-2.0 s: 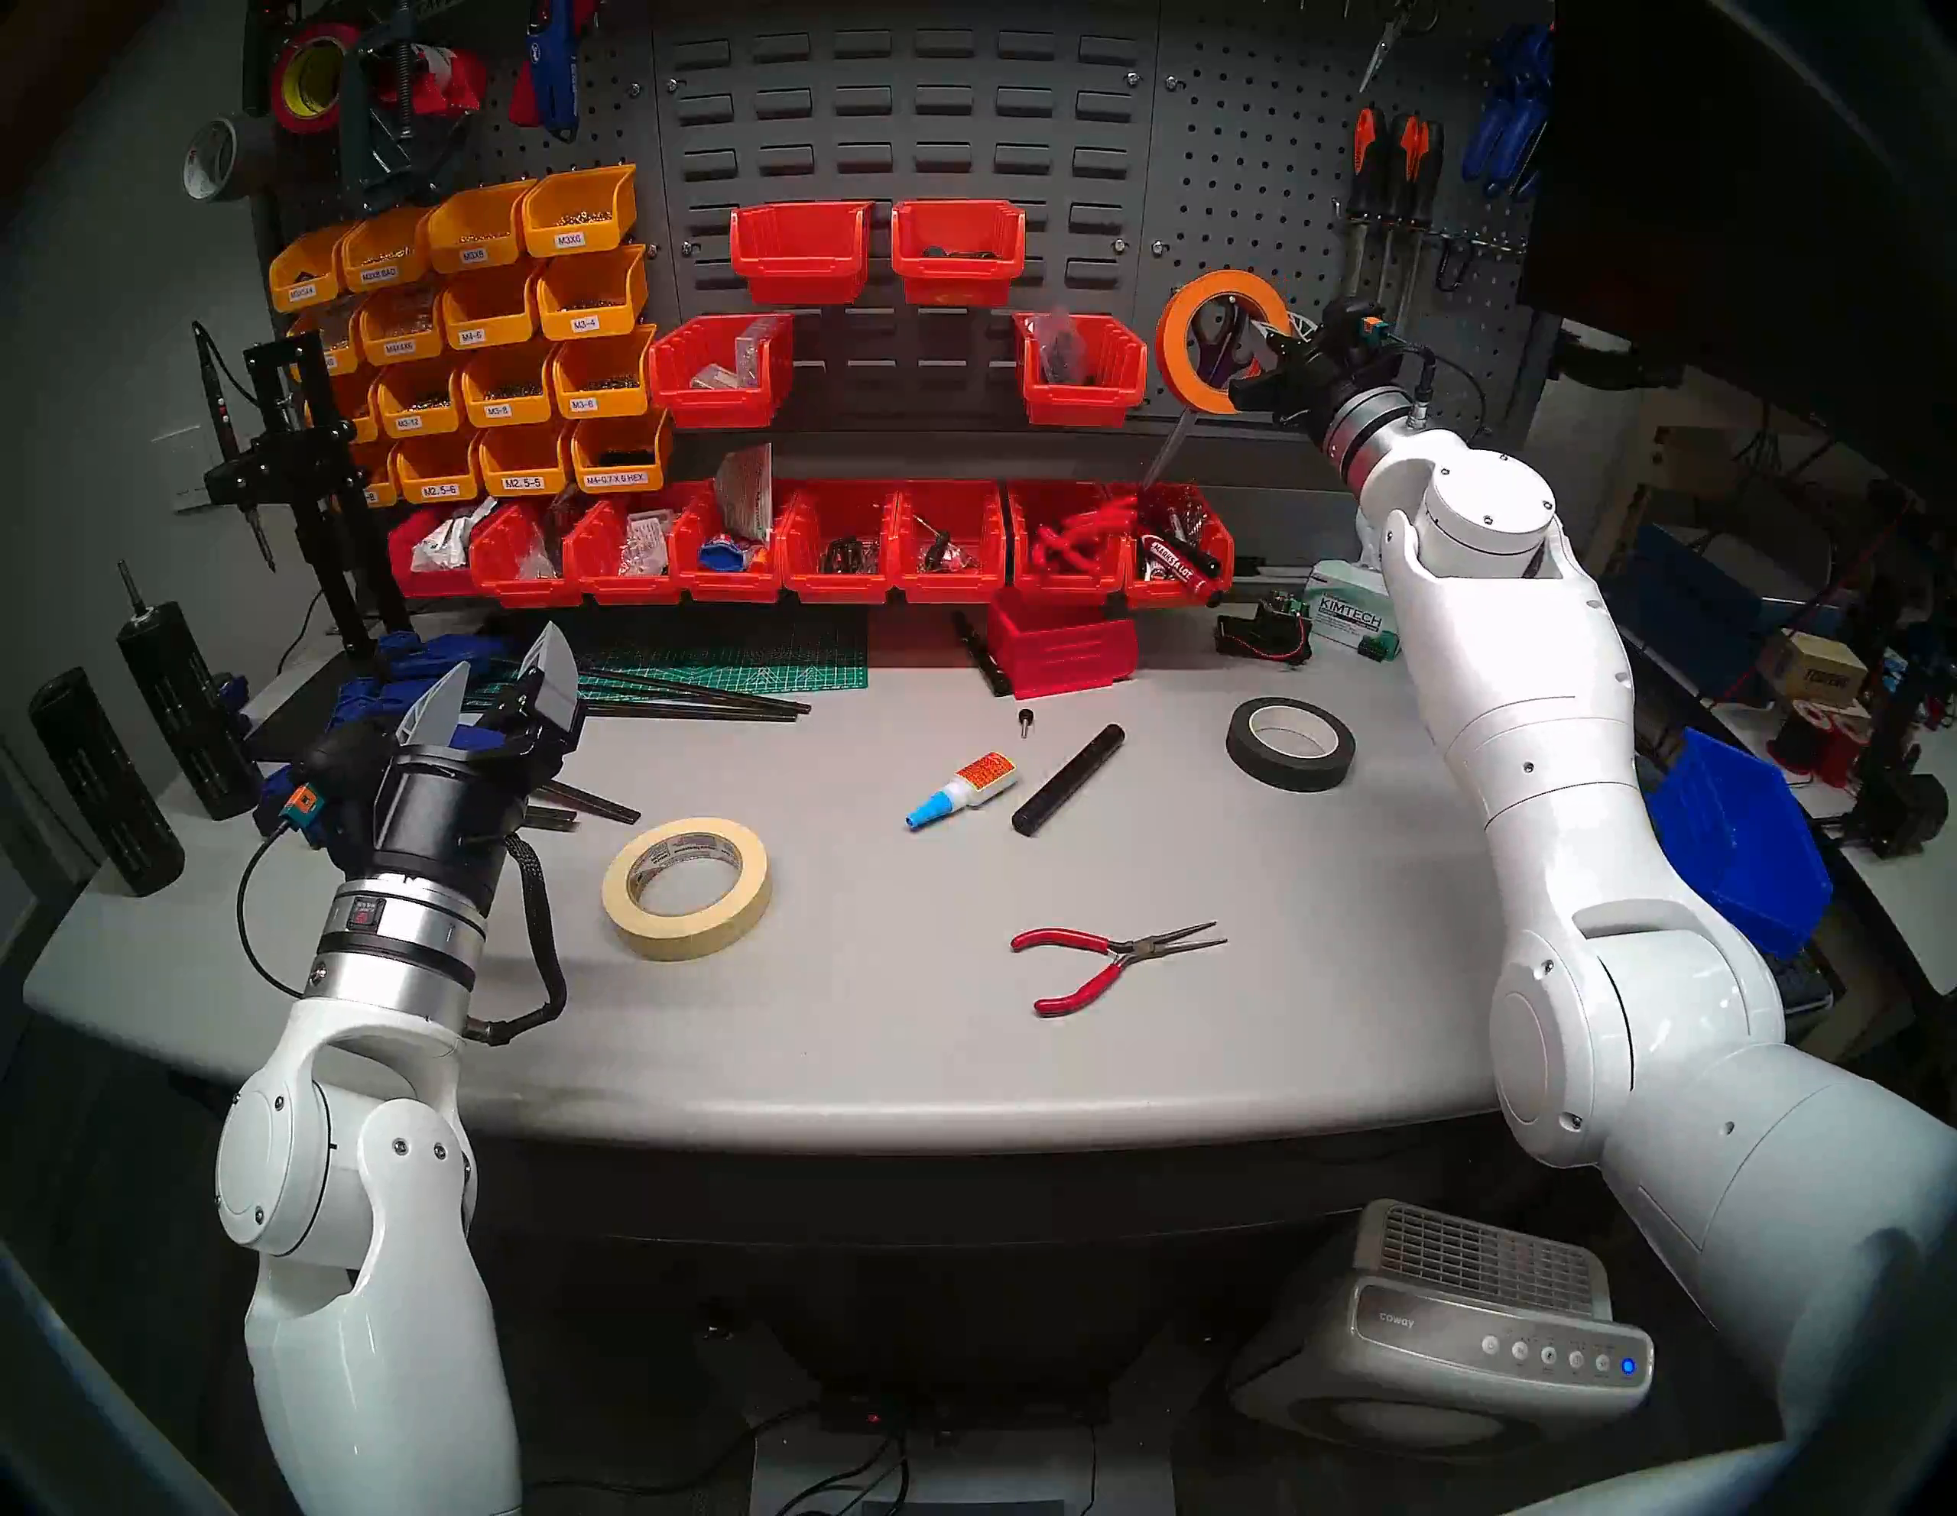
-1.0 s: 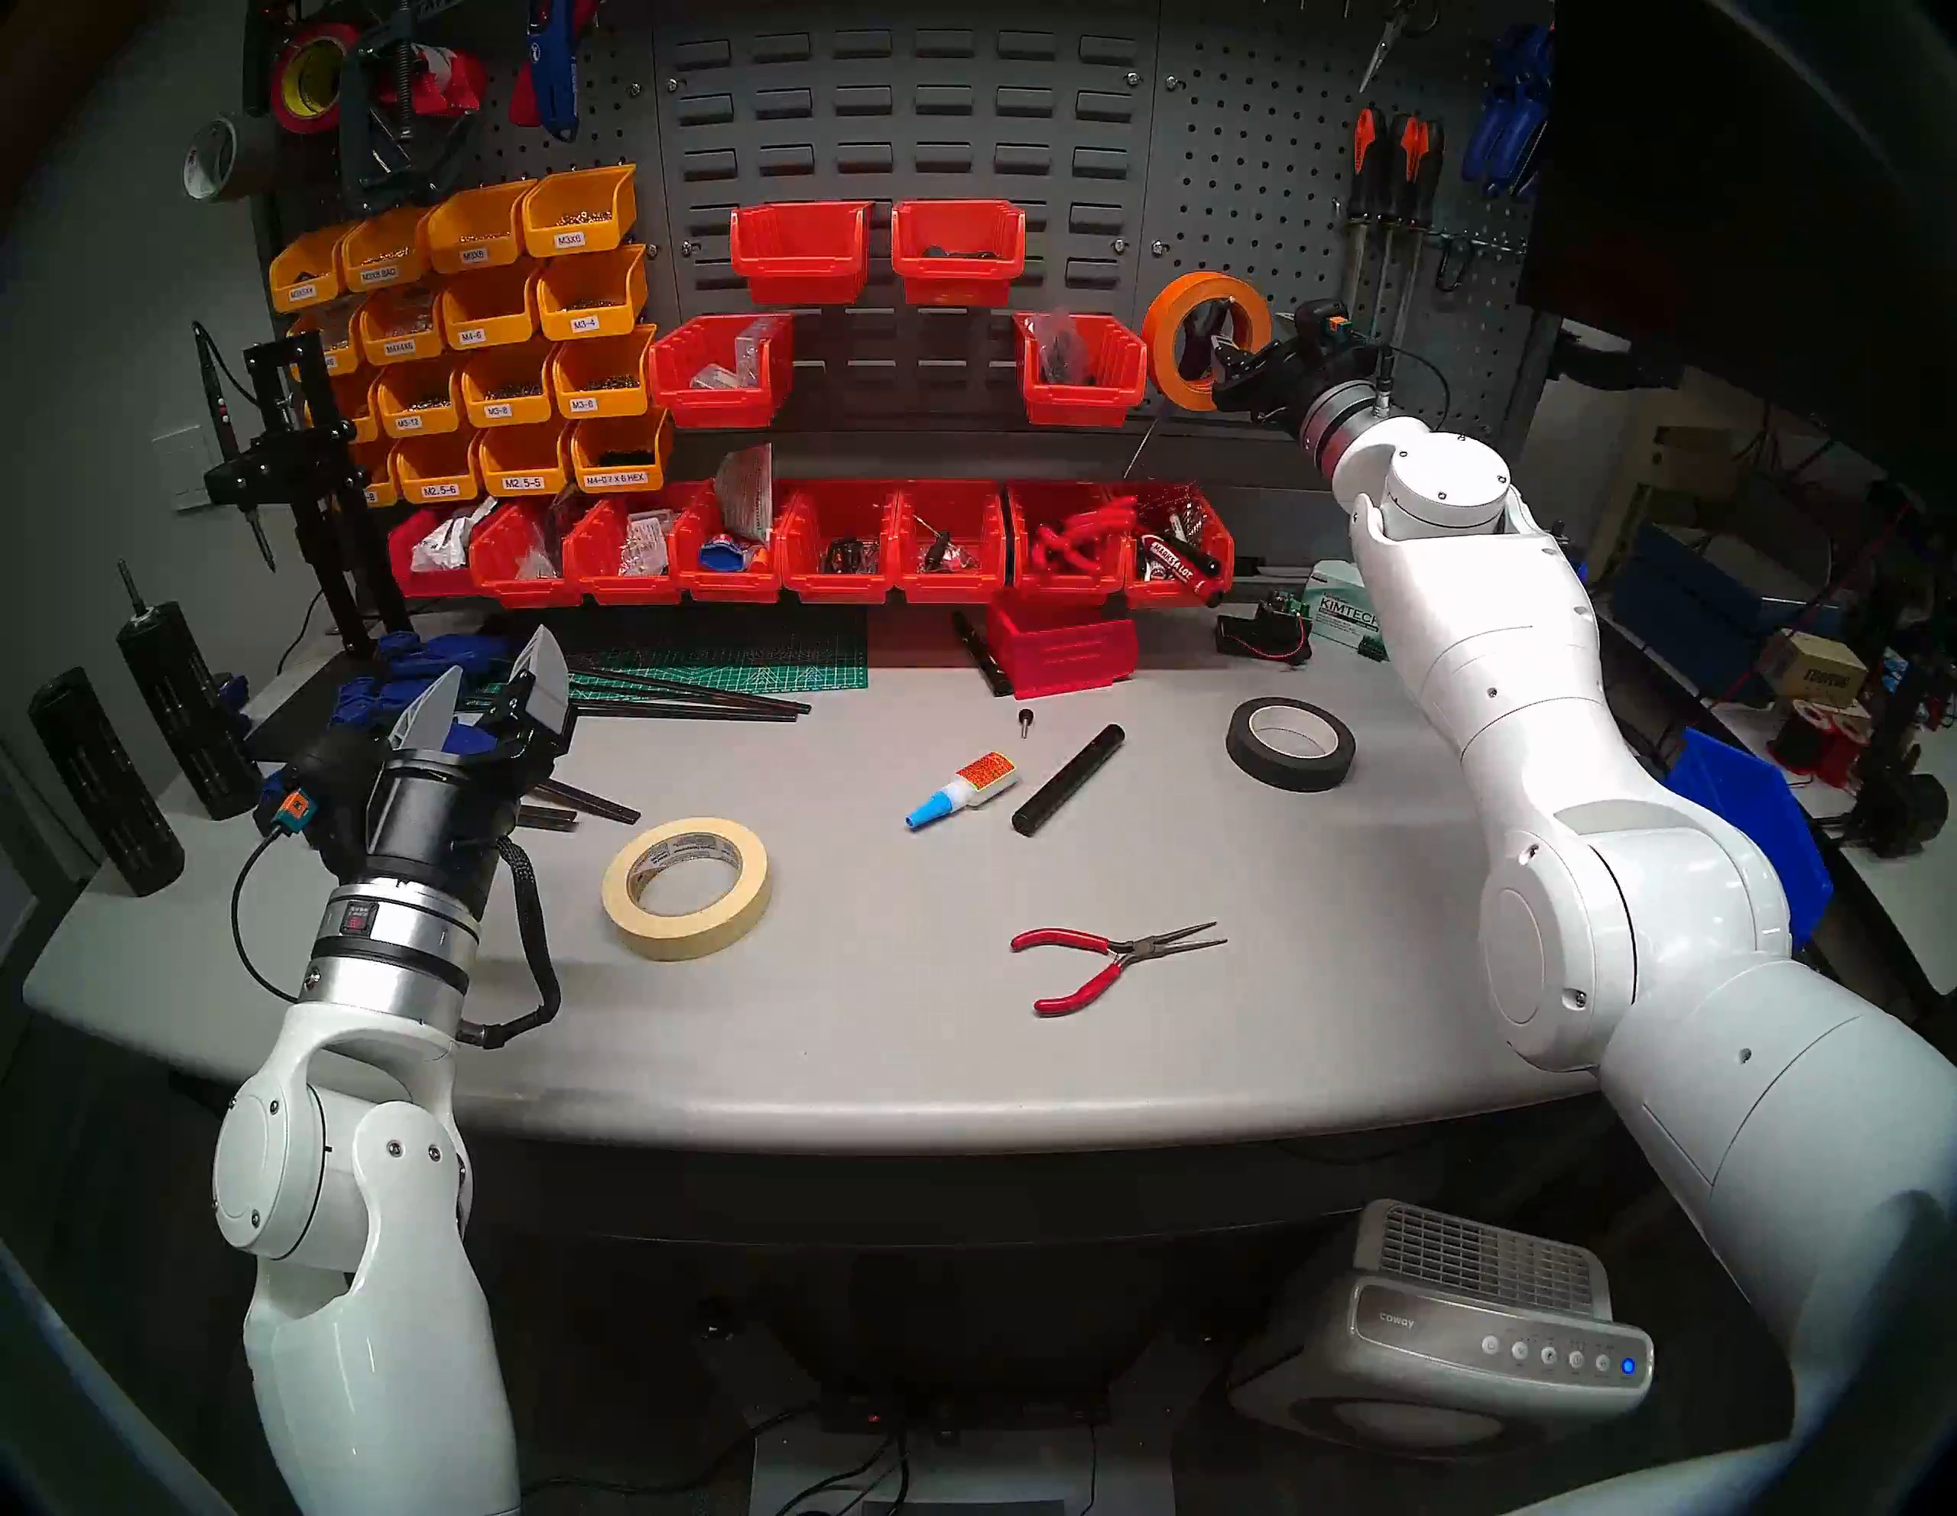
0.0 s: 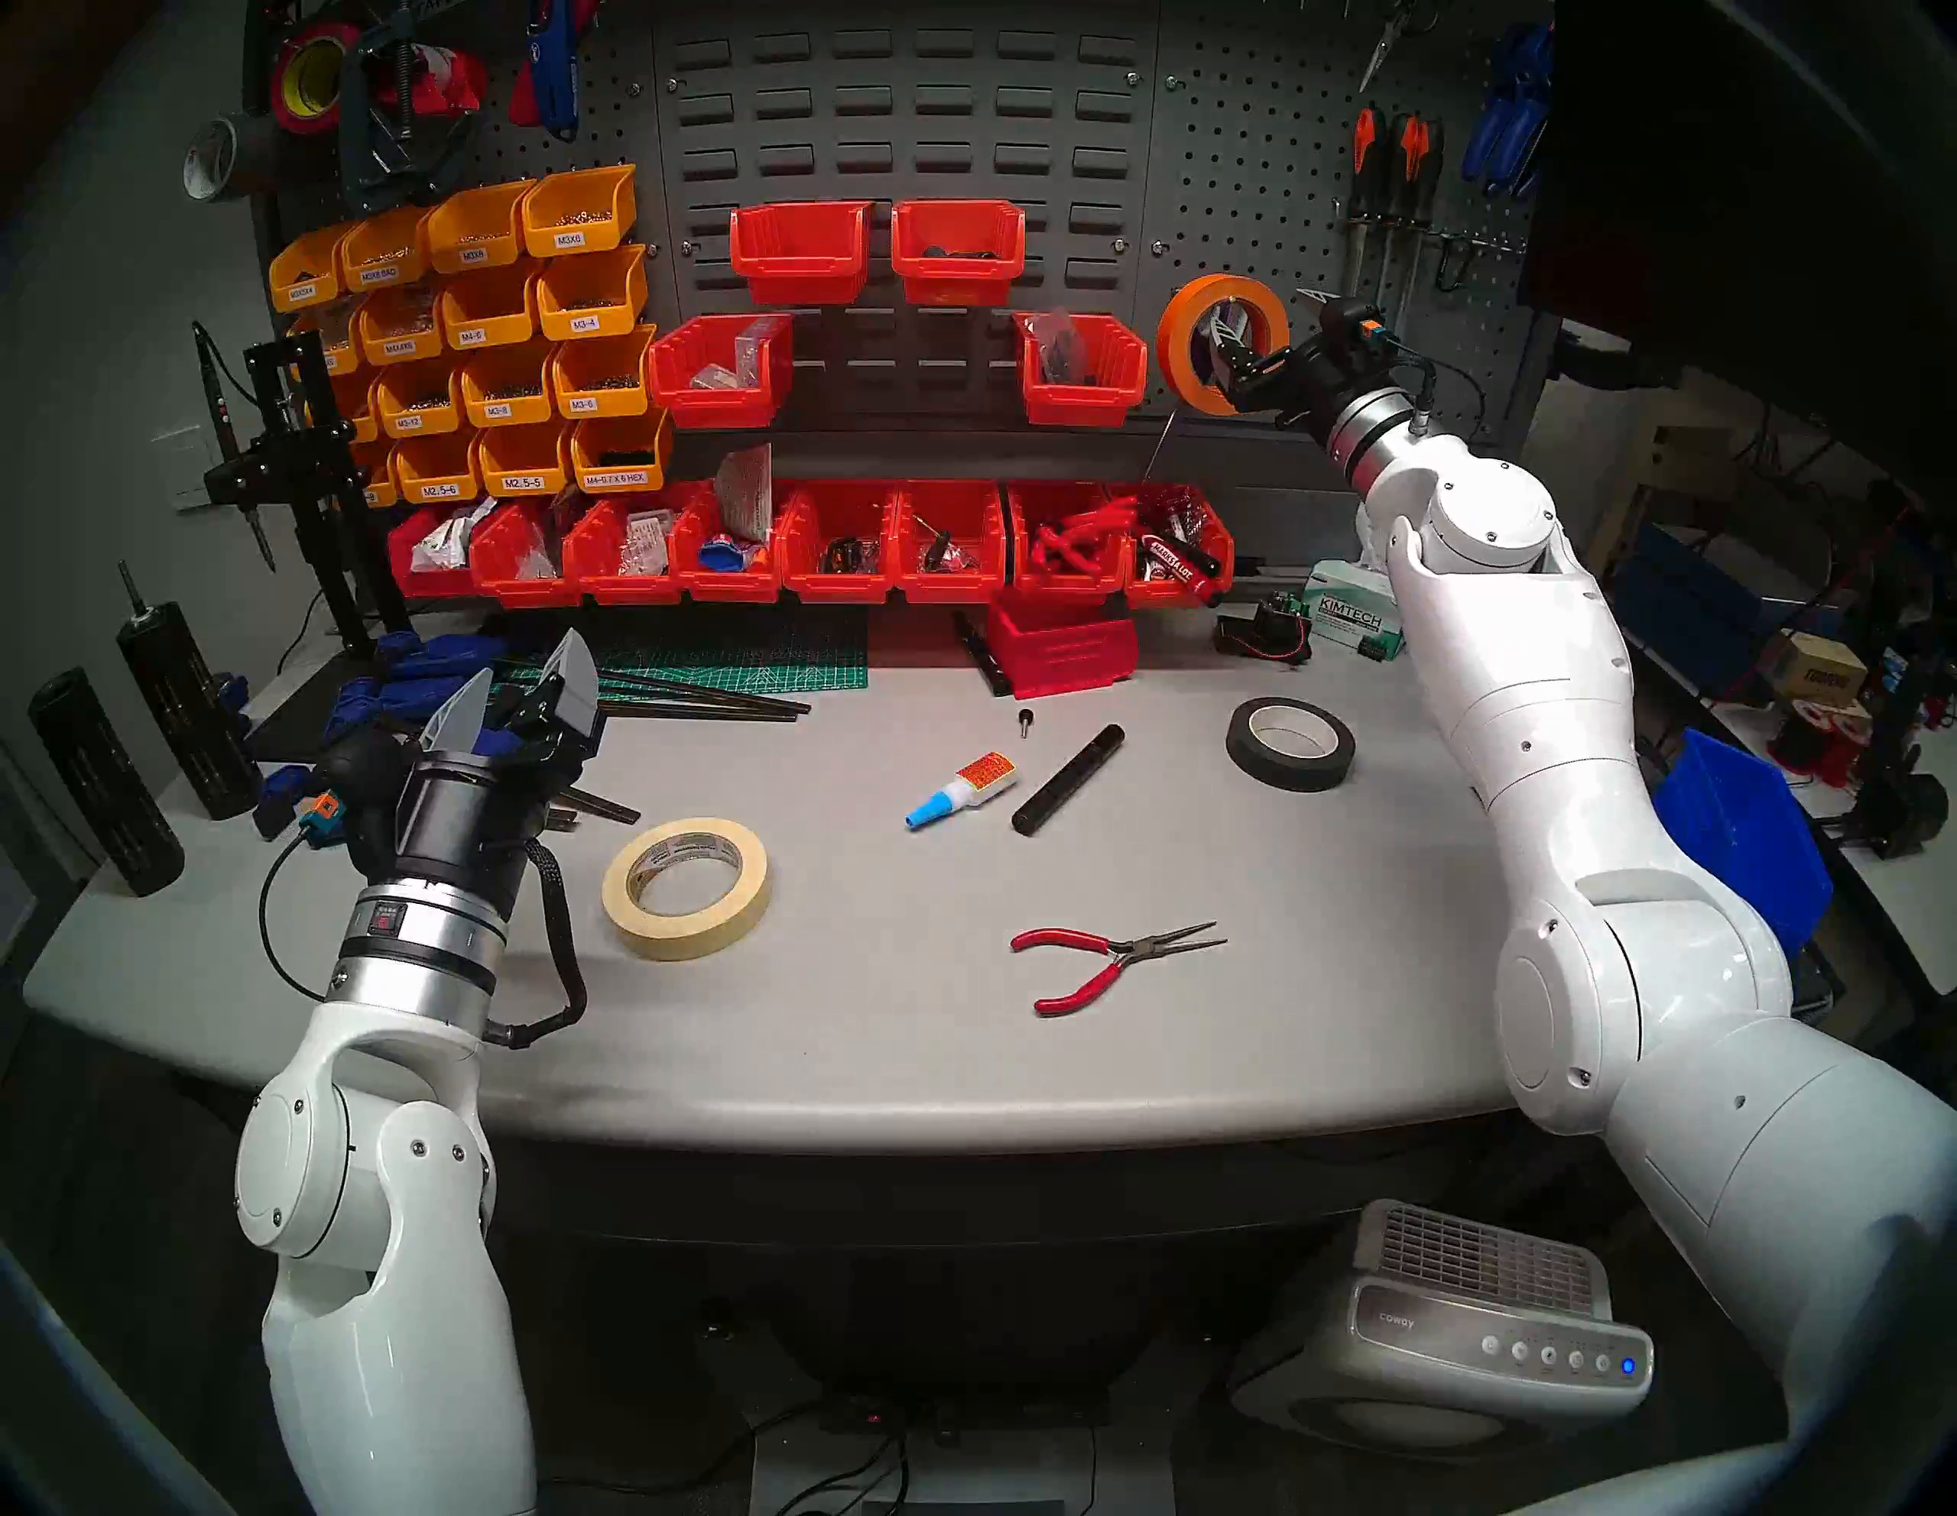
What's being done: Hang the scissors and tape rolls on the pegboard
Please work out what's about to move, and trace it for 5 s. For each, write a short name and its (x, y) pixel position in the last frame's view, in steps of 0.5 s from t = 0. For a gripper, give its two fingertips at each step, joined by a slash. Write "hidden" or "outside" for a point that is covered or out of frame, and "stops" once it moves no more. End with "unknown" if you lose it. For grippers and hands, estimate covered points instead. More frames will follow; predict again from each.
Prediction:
robot's left gripper: (467, 719)/(553, 683) (472, 715)/(560, 681) (484, 712)/(573, 679) (516, 709)/(606, 678) (538, 706)/(628, 678) (552, 706)/(643, 680) (558, 707)/(650, 682) (561, 709)/(653, 686) (560, 710)/(653, 686) (560, 710)/(653, 686) (603, 739)/(697, 726)
robot's right gripper: (1321, 310)/(1241, 336) (1338, 346)/(1256, 372) (1326, 351)/(1244, 383) (1291, 383)/(1210, 422) (1249, 426)/(1168, 471) (1246, 458)/(1160, 504) (1258, 500)/(1166, 540) (1272, 531)/(1175, 562) stops

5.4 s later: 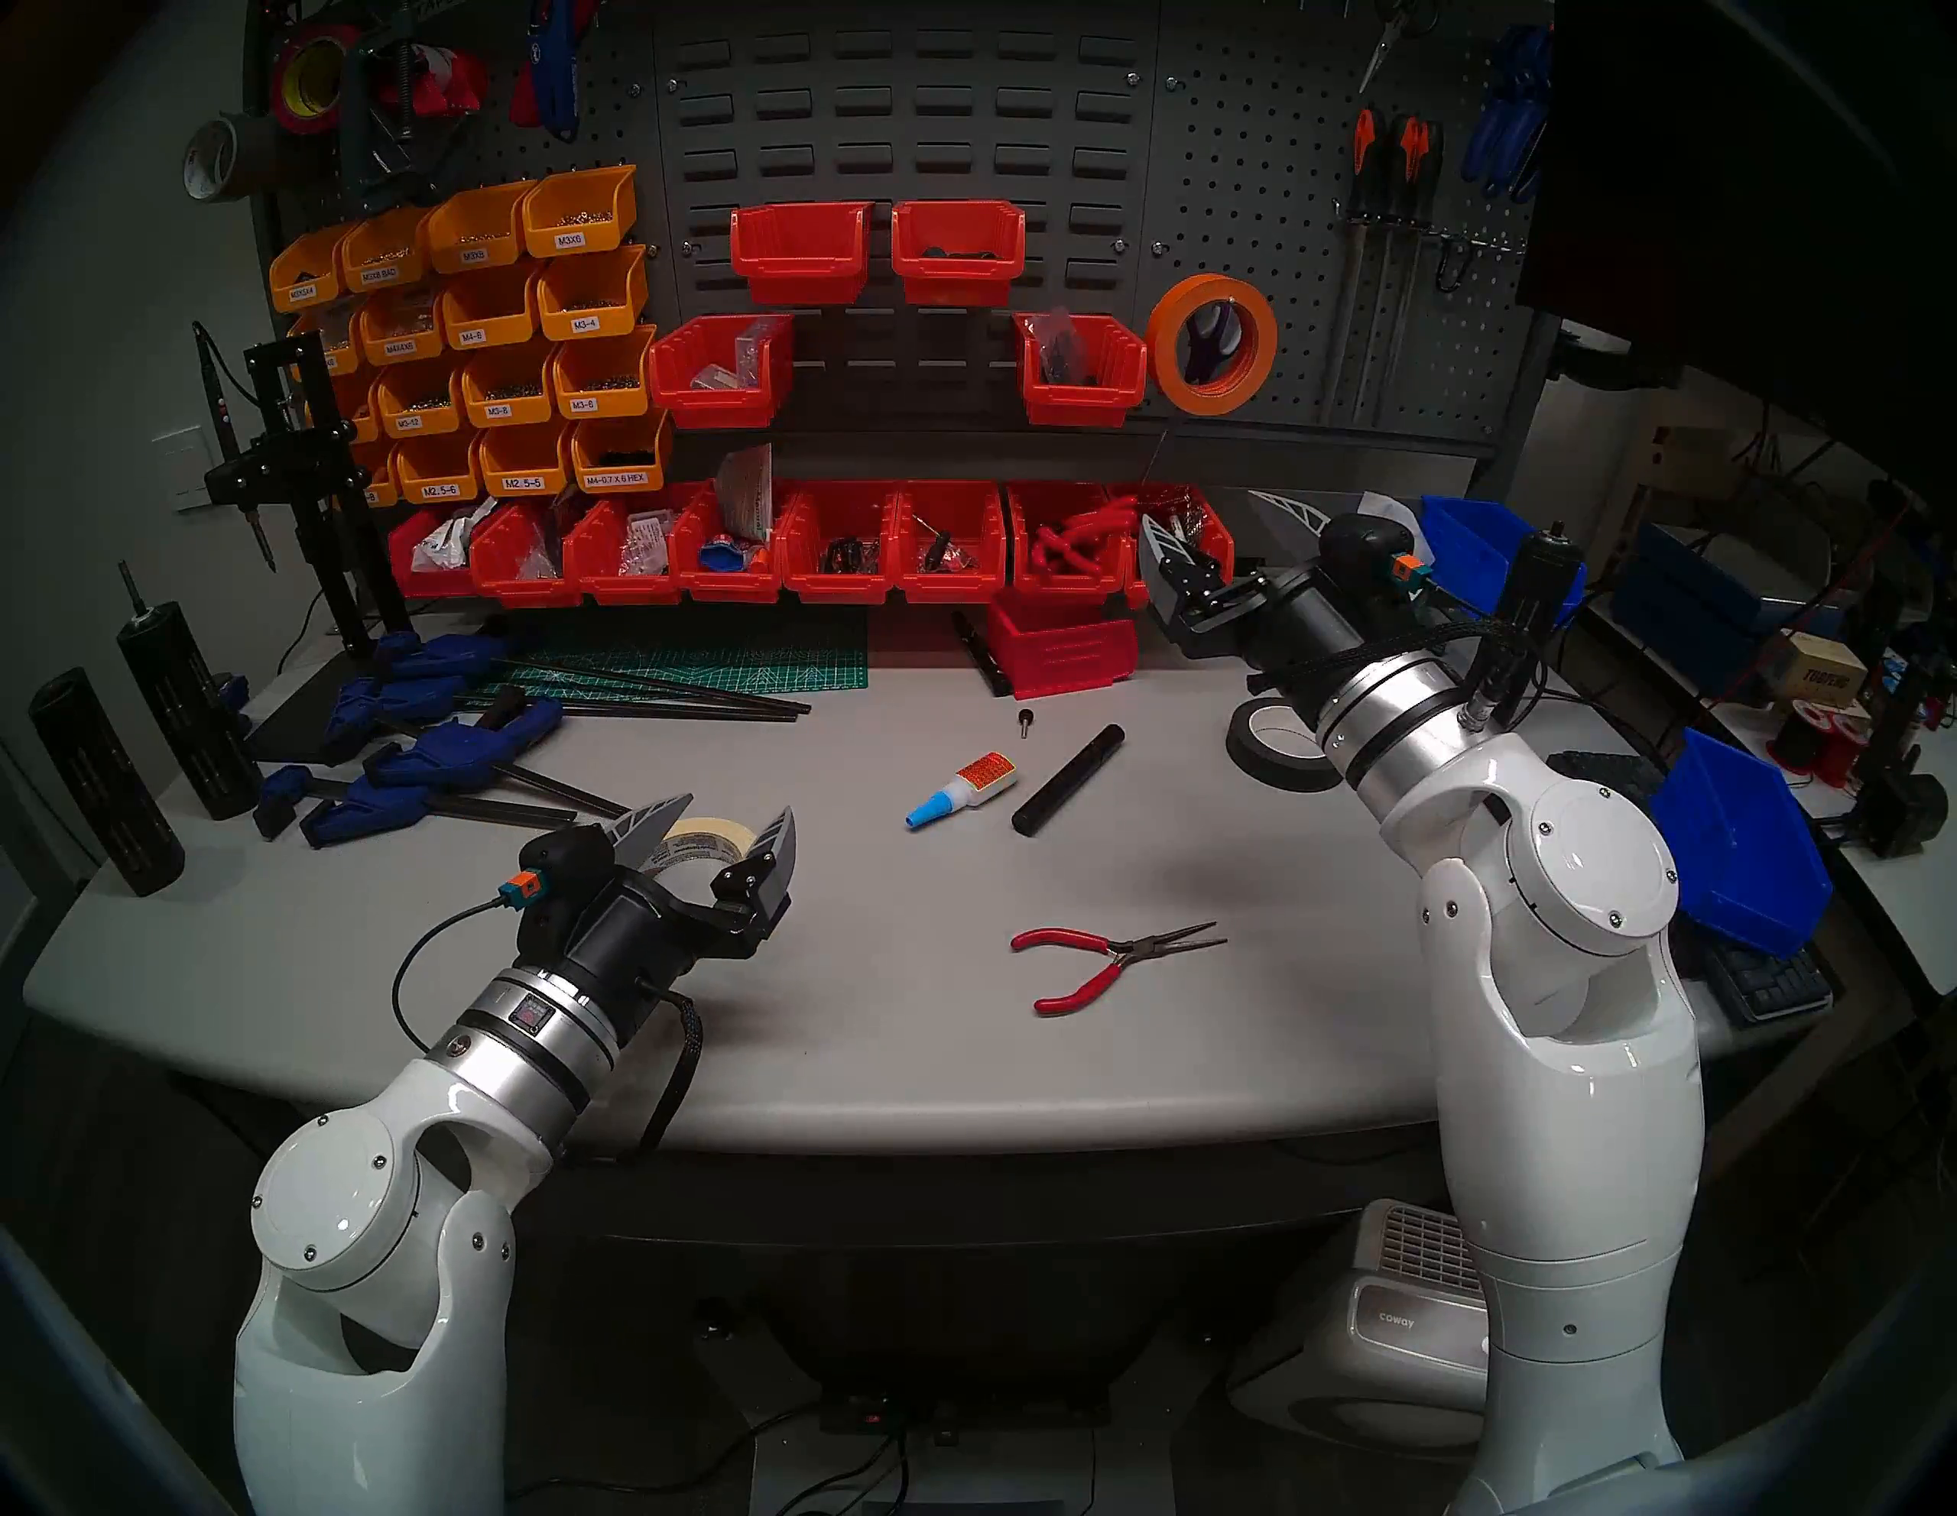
beige masking tape roll: (685, 886) (685, 886) (685, 886) (687, 882) (690, 875) (691, 874) (704, 874) (711, 815) (717, 697) (750, 594) (804, 550)
robot's left gripper: (656, 828)/(755, 842) (647, 852)/(746, 892) (646, 877)/(736, 924) (665, 882)/(748, 933) (671, 870)/(749, 920) (666, 875)/(734, 939) (685, 882)/(739, 949) (732, 886)/(745, 902) (702, 727)/(715, 741) (757, 655)/(770, 671) (810, 621)/(824, 638)

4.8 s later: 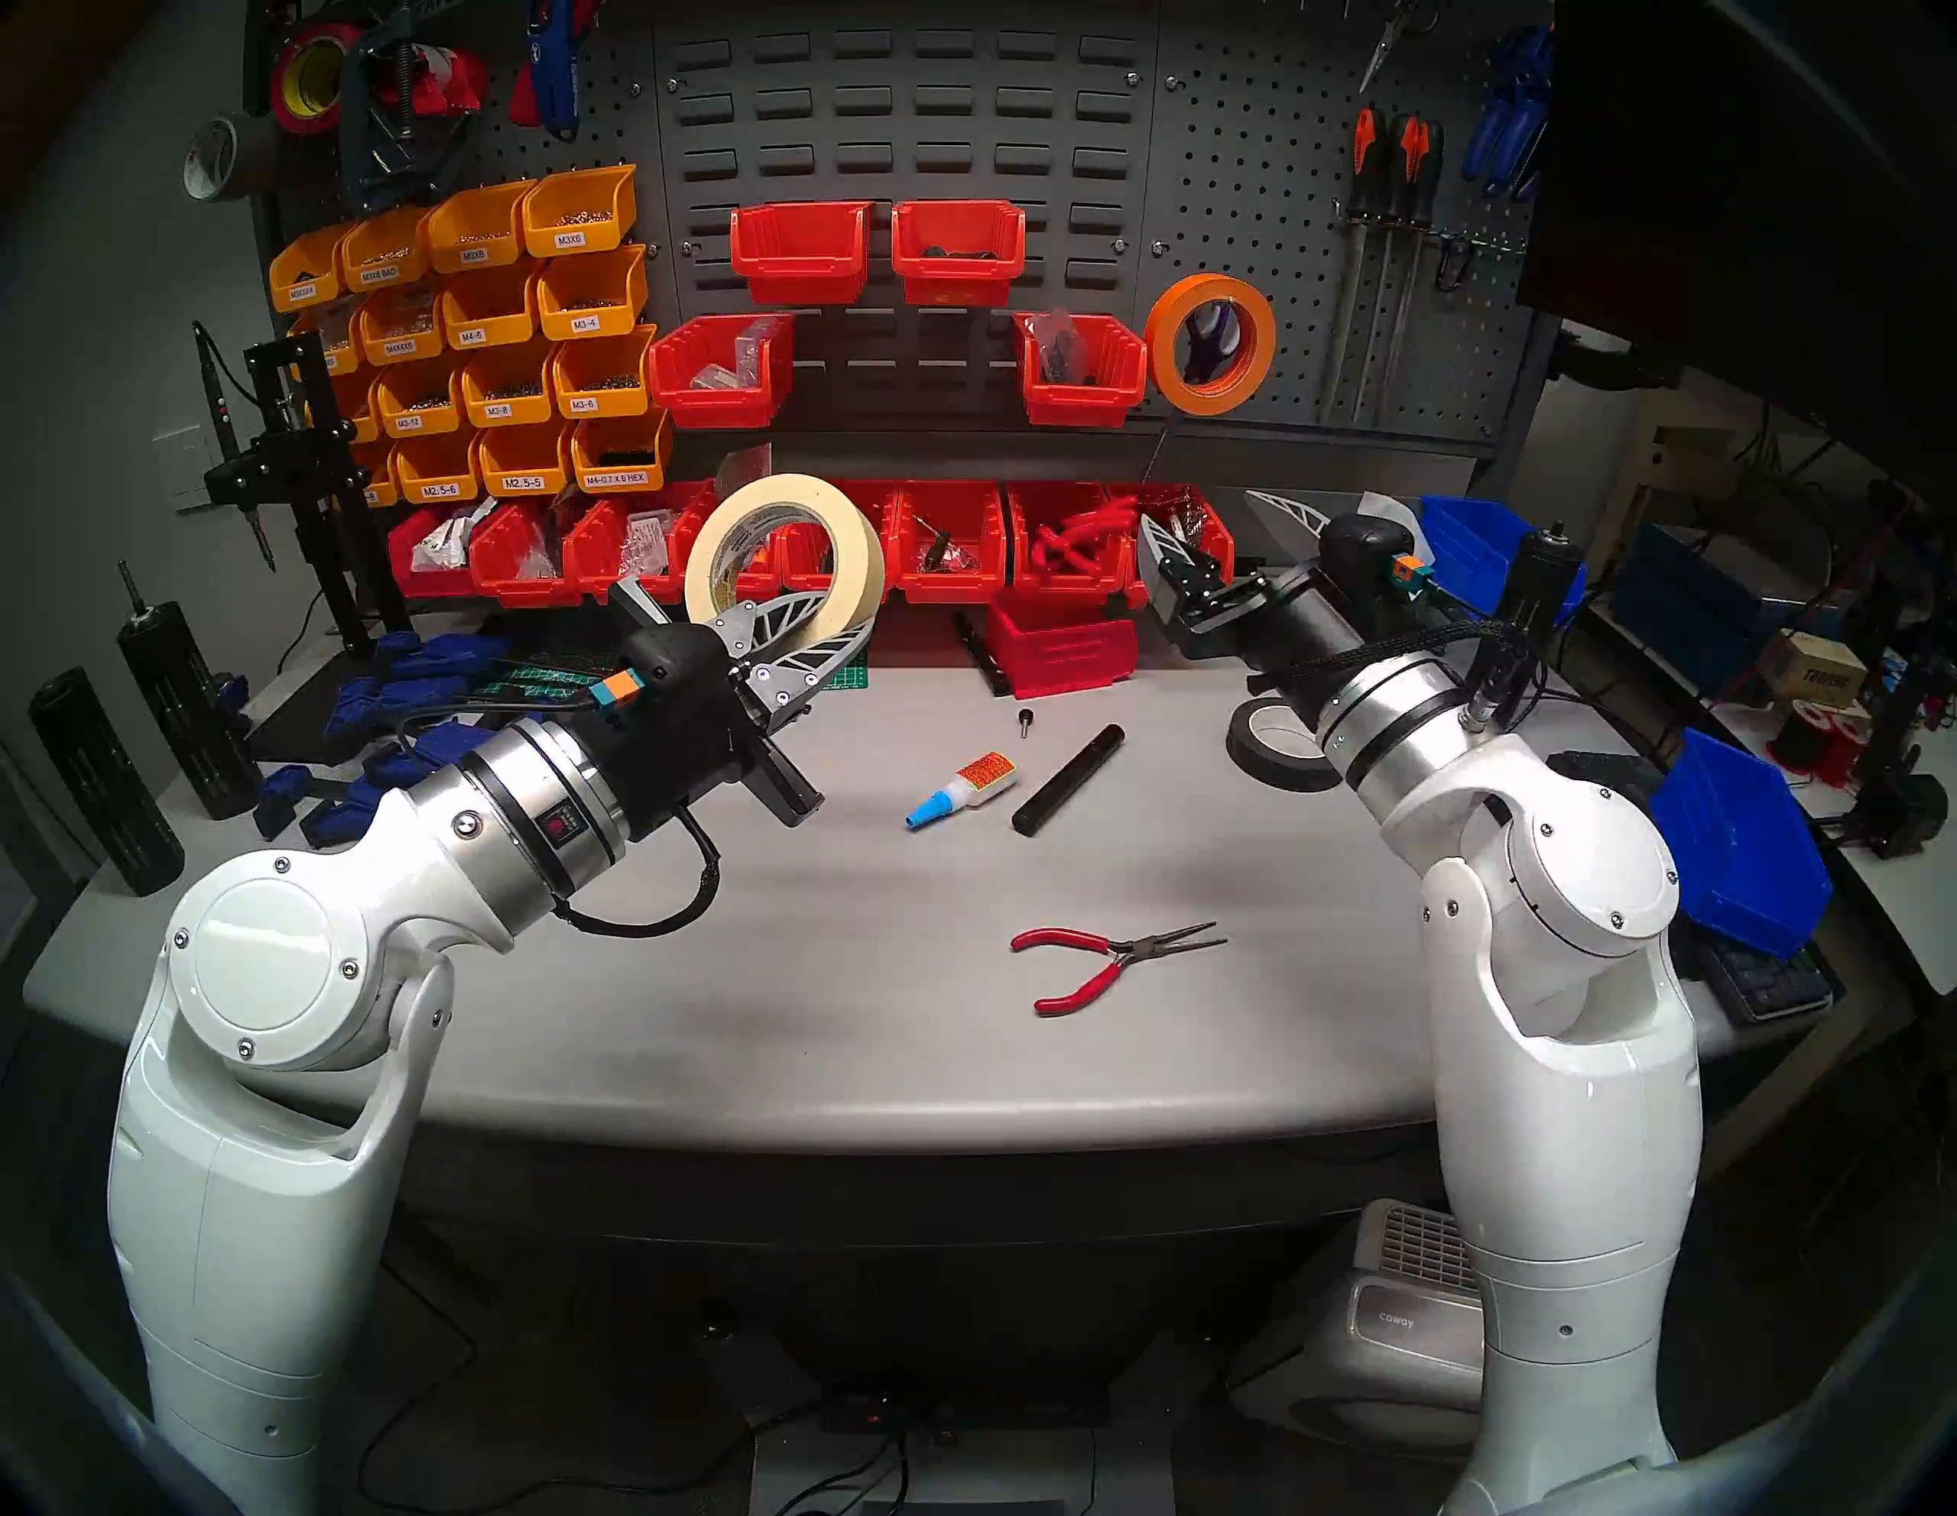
beige masking tape roll: (783, 568) (826, 545) (840, 529) (839, 510) (838, 491) (838, 501) (838, 532) (863, 527) (960, 492) (1116, 441) (1278, 379)
robot's left gripper: (788, 638)/(802, 654) (837, 611)/(851, 630) (843, 643)/(856, 661) (834, 607)/(846, 625) (841, 591)/(853, 609) (851, 607)/(863, 626) (848, 631)/(858, 646) (794, 569)/(879, 682) (730, 539)/(860, 659) (492, 544)/(645, 555) (461, 704)/(554, 659)
robot's right gripper: (1284, 537)/(1183, 562) (1205, 527)/(1107, 558) (1163, 471)/(1060, 507) (1103, 498)/(1002, 537) (1036, 510)/(938, 551) (1004, 497)/(905, 539) (943, 515)/(918, 527) (957, 509)/(934, 520) (1038, 485)/(1016, 494) (1203, 449)/(1183, 453) (1364, 411)/(1350, 409)

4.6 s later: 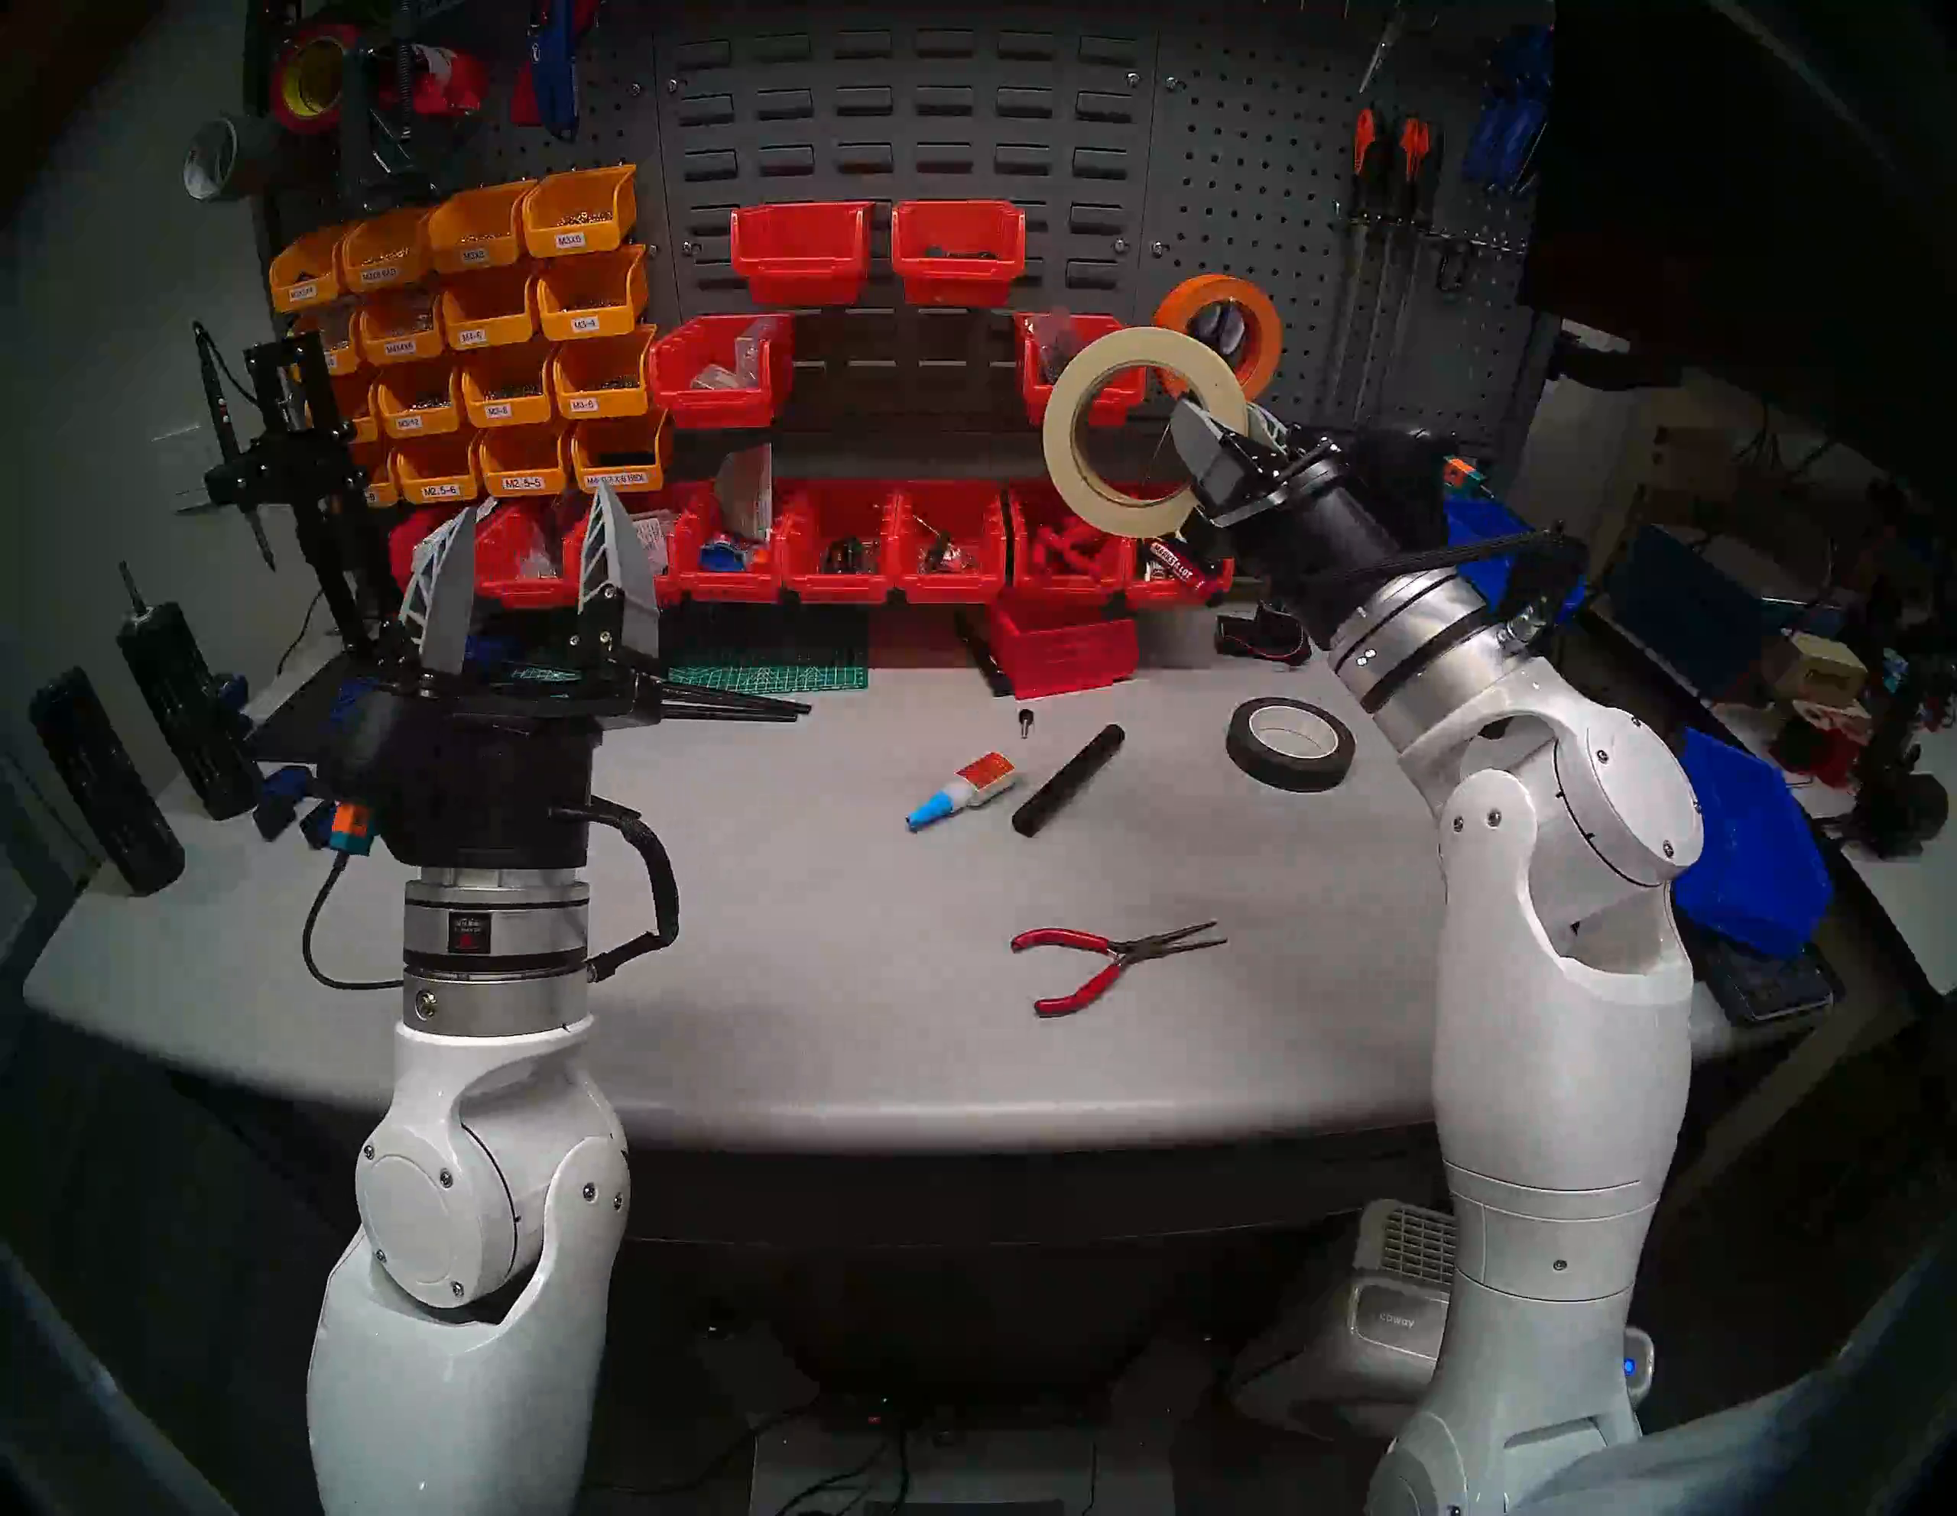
beige masking tape roll: (1147, 431) (1280, 370) (1297, 331) (1333, 321) (1315, 306) (1297, 290) (1283, 296) (1270, 301) (1259, 307) (1253, 316) (1248, 324)
robot's left gripper: (466, 575)/(603, 564) (458, 714)/(549, 668) (453, 745)/(538, 701) (440, 758)/(522, 714) (439, 766)/(520, 722) (421, 774)/(498, 730) (397, 760)/(472, 715) (384, 765)/(457, 719) (365, 771)/(436, 725) (353, 768)/(422, 722) (345, 764)/(415, 718)
robot's right gripper: (1229, 442)/(1209, 445) (1388, 410)/(1374, 406) (1375, 366)/(1365, 361) (1412, 365)/(1405, 357) (1383, 348)/(1376, 339) (1360, 329)/(1354, 318) (1336, 344)/(1330, 333) (1318, 344)/(1313, 333) (1314, 344)/(1309, 333) (1307, 355)/(1302, 344) (1299, 361)/(1294, 350)

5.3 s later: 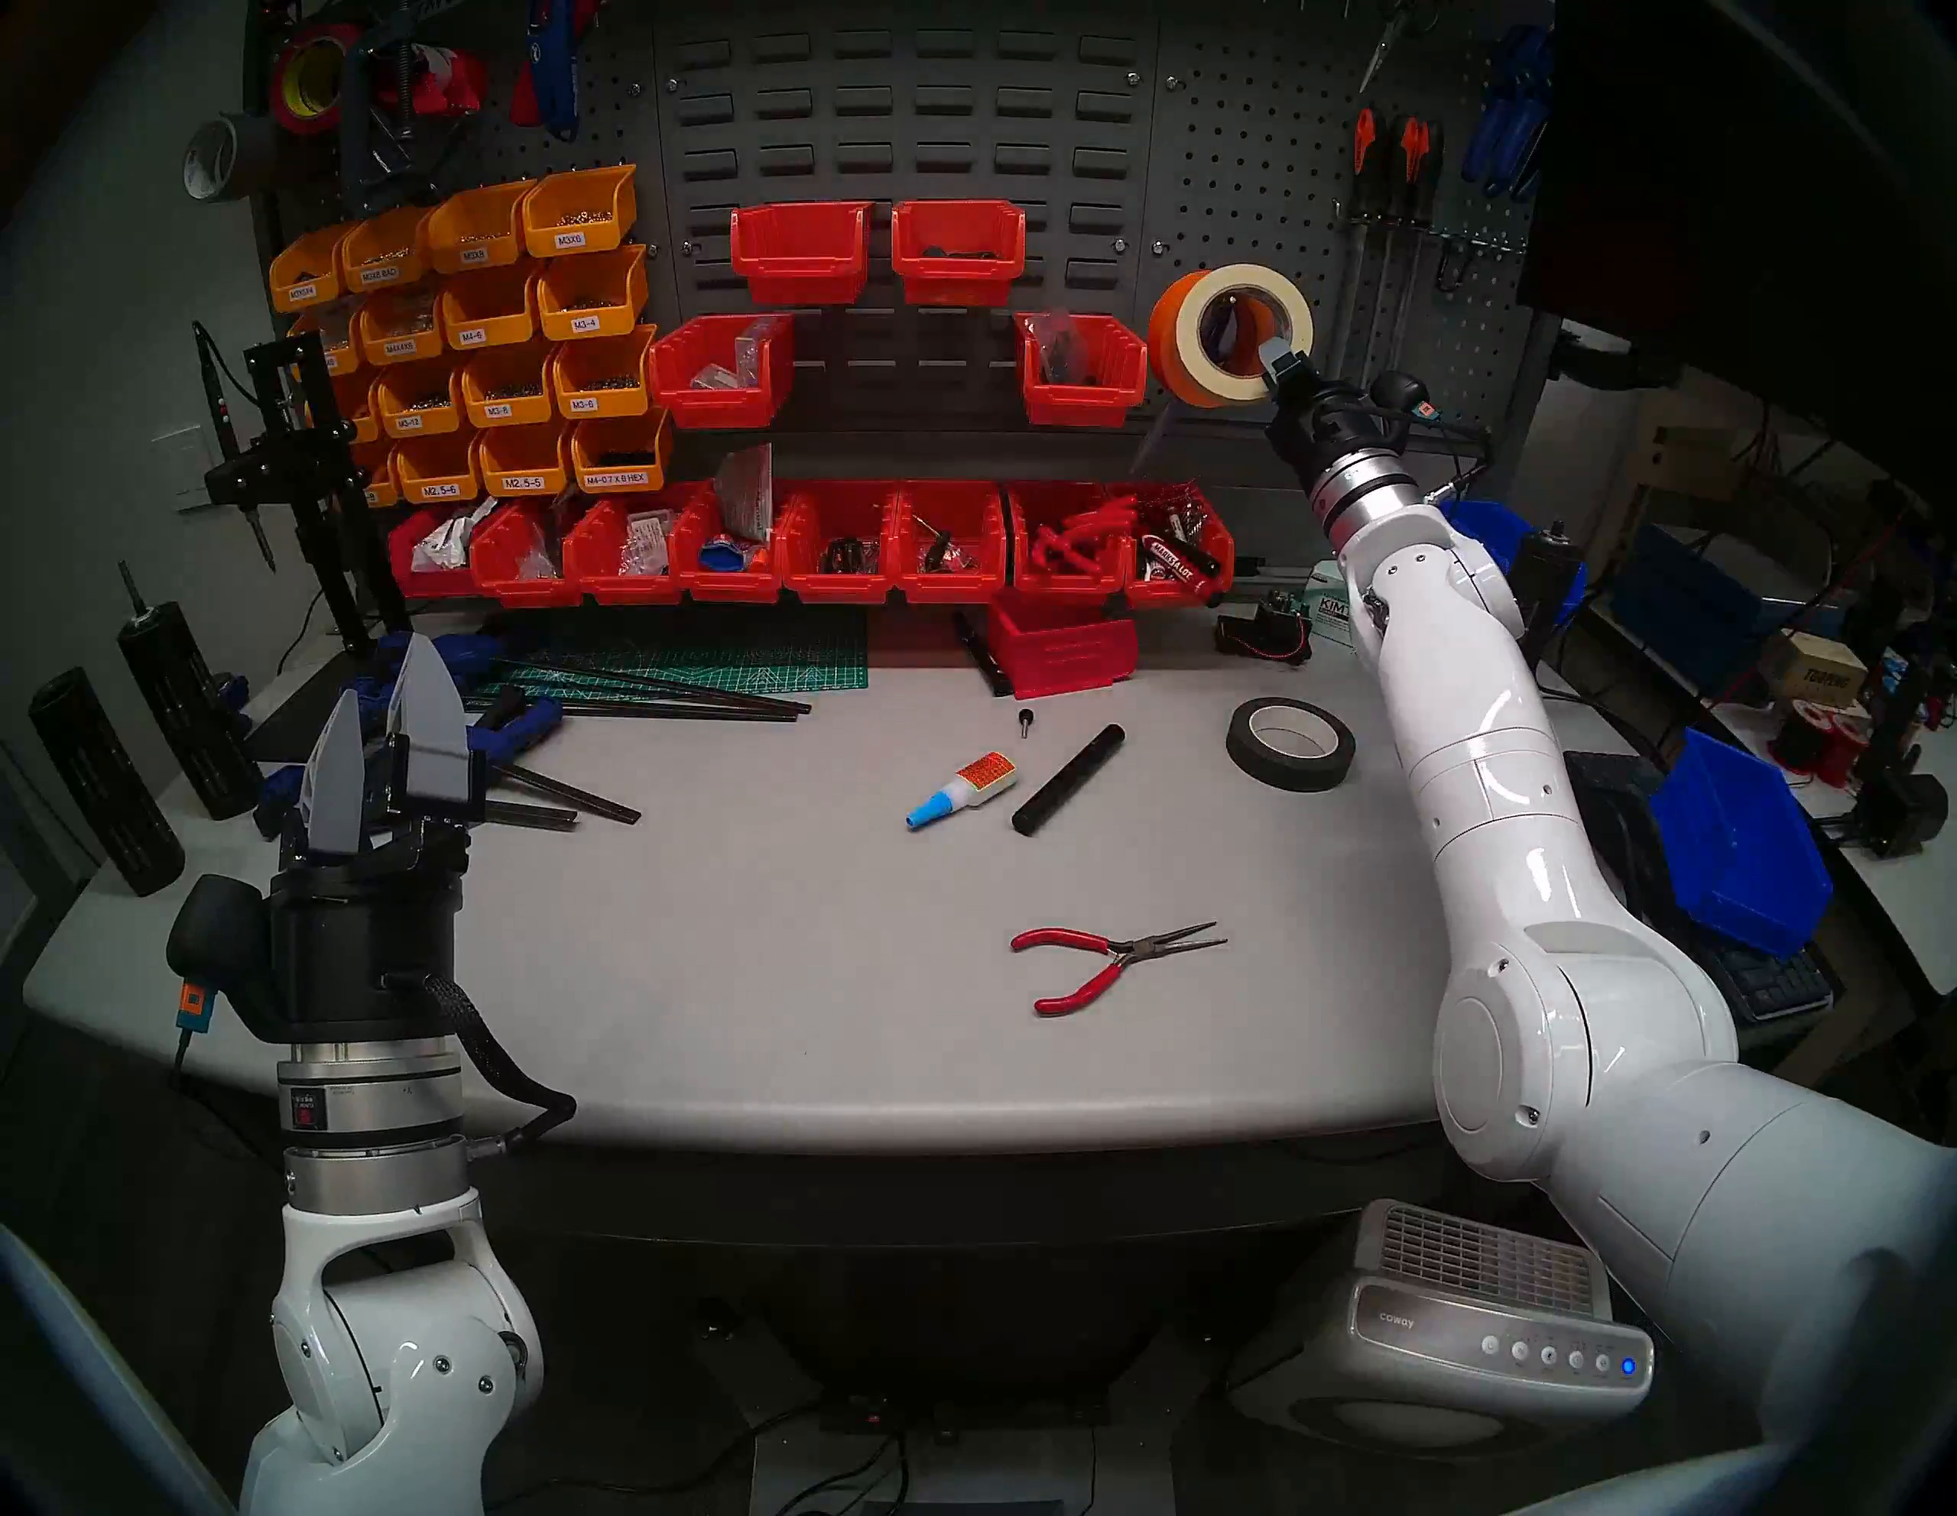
robot's left gripper: (340, 769)/(412, 723) (330, 770)/(402, 723) (318, 762)/(389, 714) (310, 755)/(377, 705) (323, 748)/(392, 700) (341, 743)/(412, 697) (358, 751)/(427, 700) (387, 745)/(455, 693) (389, 676)/(465, 627) (396, 618)/(474, 567) (415, 594)/(495, 542)
robot's right gripper: (1291, 373)/(1285, 363) (1279, 377)/(1273, 368) (1277, 381)/(1253, 352) (1261, 386)/(1220, 369) (1289, 375)/(1230, 370) (1335, 390)/(1269, 389) (1329, 400)/(1252, 409) (1318, 403)/(1237, 423) (1265, 442)/(1184, 472) (1241, 502)/(1159, 536) (1272, 544)/(1184, 575)

